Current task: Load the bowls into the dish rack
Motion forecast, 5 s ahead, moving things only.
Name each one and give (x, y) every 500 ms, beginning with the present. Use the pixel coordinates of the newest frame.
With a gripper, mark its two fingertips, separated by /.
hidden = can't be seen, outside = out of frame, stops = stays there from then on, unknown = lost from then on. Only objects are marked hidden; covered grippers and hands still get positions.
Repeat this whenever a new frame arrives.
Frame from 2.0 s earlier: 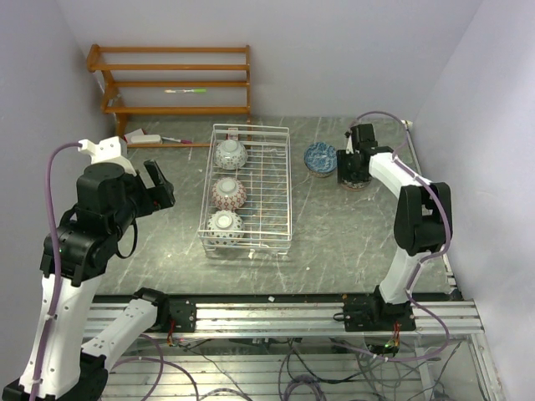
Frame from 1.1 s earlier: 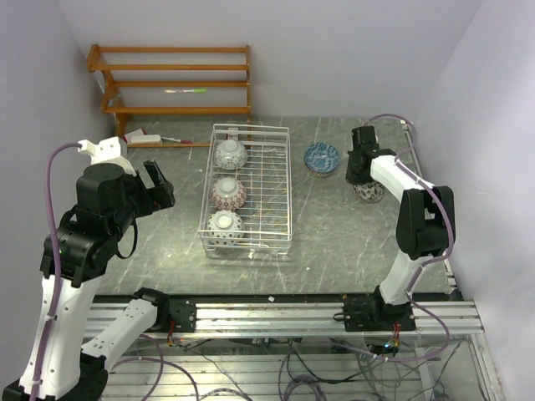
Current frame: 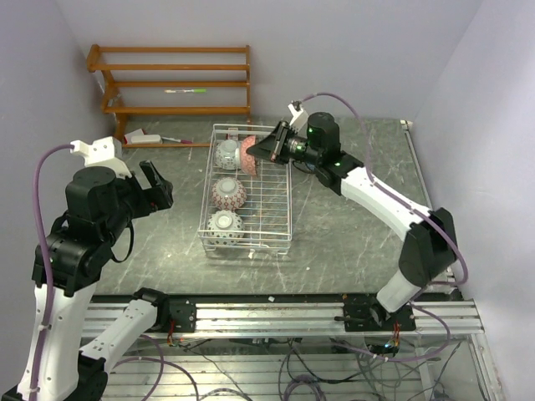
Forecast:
pink patterned bowl: (247, 155) (245, 159) (247, 164) (250, 168) (258, 172) (266, 175) (266, 175) (261, 170) (261, 166) stops
robot's right gripper: (248, 150)/(249, 151) (247, 153)/(248, 154) (252, 156)/(252, 157) (263, 160)/(264, 162) (272, 159)/(275, 162) (266, 151)/(273, 154) (261, 173)/(271, 173) (264, 176)/(274, 175) (268, 162)/(279, 162) (271, 161)/(282, 161) (258, 161)/(268, 161)

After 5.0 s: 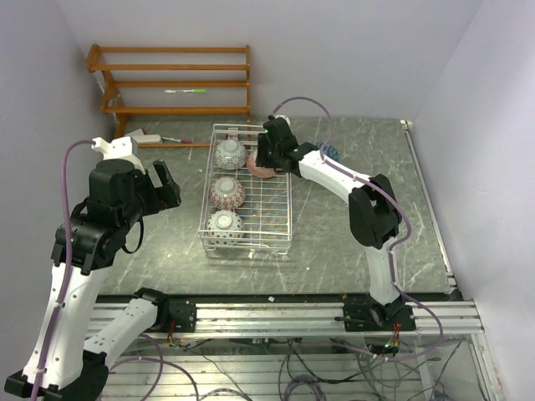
white dotted bowl with blue interior: (321, 158) (321, 158) (321, 158) (321, 158) (321, 158) (321, 158) (323, 158) (322, 149) (299, 137) (261, 175) (254, 199)
robot's right gripper: (258, 161)/(268, 161) (263, 152)/(273, 153) (263, 142)/(280, 142) (314, 134)/(333, 138) (304, 158)/(320, 159) (303, 158)/(314, 158) (307, 156)/(309, 156) (312, 152)/(313, 152) (290, 124)/(292, 124) (261, 173)/(261, 174) (254, 187)/(254, 188)

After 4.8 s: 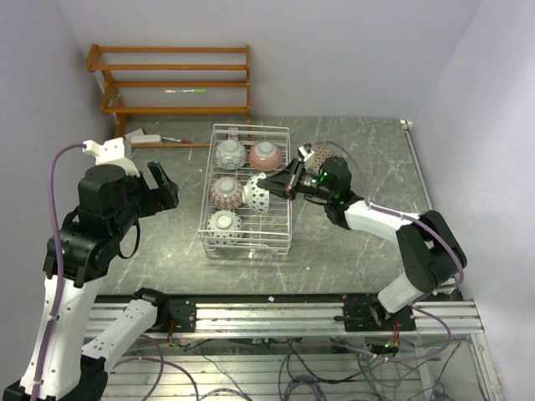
white dotted bowl with blue interior: (256, 194) (251, 206) (252, 211) (257, 211) (262, 212) (267, 214) (268, 214) (267, 217) (264, 227) stops
robot's right gripper: (258, 183)/(258, 184) (254, 195)/(254, 196) (254, 199)/(254, 200) (264, 197)/(266, 201) (271, 194)/(275, 197) (275, 197)/(280, 201) (271, 178)/(278, 181) (265, 197)/(273, 198) (262, 208)/(271, 207) (284, 153)/(299, 153) (302, 162)/(315, 162)

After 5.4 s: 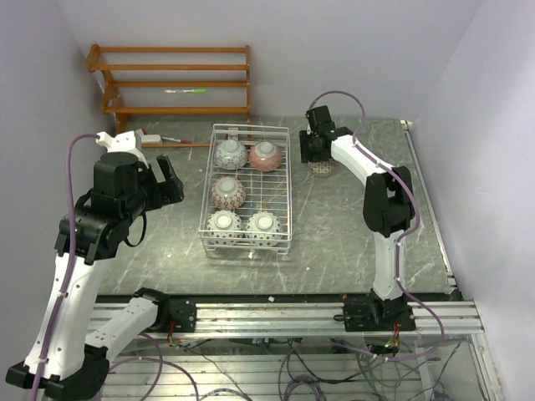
brown and cream patterned bowl: (322, 161) (325, 162) (327, 149) (285, 158) (256, 168) (253, 174) (253, 179) (255, 182) (261, 184) (268, 185) (268, 185)
robot's right gripper: (304, 161)/(314, 161) (311, 162)/(313, 162) (313, 144)/(315, 144) (279, 138)/(280, 138) (258, 156)/(259, 157) (258, 161)/(258, 162) (257, 167)/(257, 168) (265, 170)/(266, 174) (272, 170)/(275, 175) (276, 169)/(282, 174) (264, 151)/(275, 155)

